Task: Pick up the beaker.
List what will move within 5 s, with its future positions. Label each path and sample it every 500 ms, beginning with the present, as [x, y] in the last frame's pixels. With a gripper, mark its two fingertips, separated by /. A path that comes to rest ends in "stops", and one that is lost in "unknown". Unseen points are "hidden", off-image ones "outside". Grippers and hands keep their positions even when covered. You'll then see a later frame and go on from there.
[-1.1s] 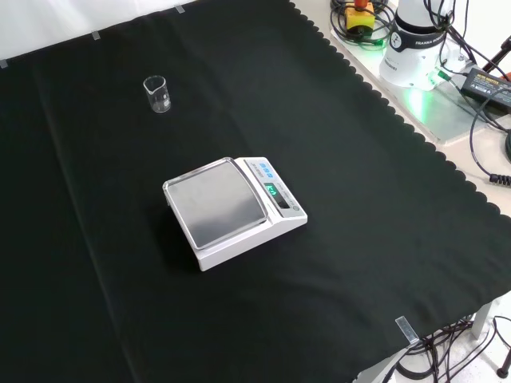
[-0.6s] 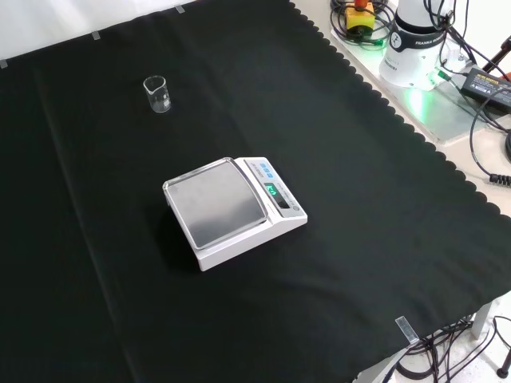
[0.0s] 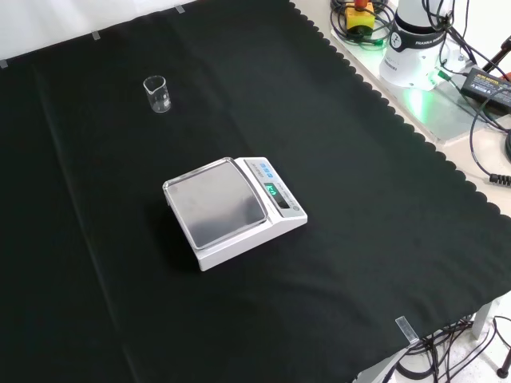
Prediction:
robot gripper: outside outside [121, 2]/[186, 18] [113, 13]/[173, 28] [105, 30]/[158, 44] [108, 45]/[155, 59] [114, 61]/[156, 73] [121, 76]/[161, 85] [128, 84]/[170, 92] [134, 88]/[176, 96] [140, 90]/[180, 97]

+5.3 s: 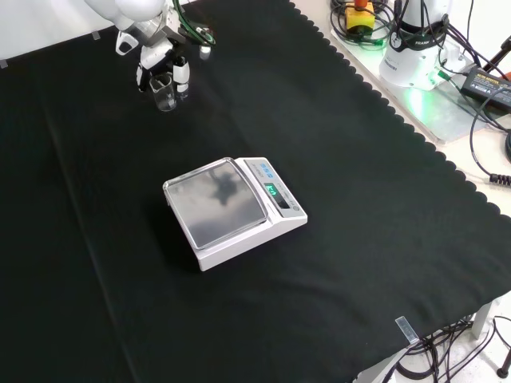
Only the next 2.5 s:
small clear glass beaker: [164, 93] [165, 90] [161, 79] [160, 66] [171, 56] [183, 55]
robot gripper: [143, 91]/[183, 98] [143, 86]/[182, 94] [138, 74]/[178, 83] [136, 60]/[180, 71] [145, 50]/[194, 63] [157, 49]/[206, 63]

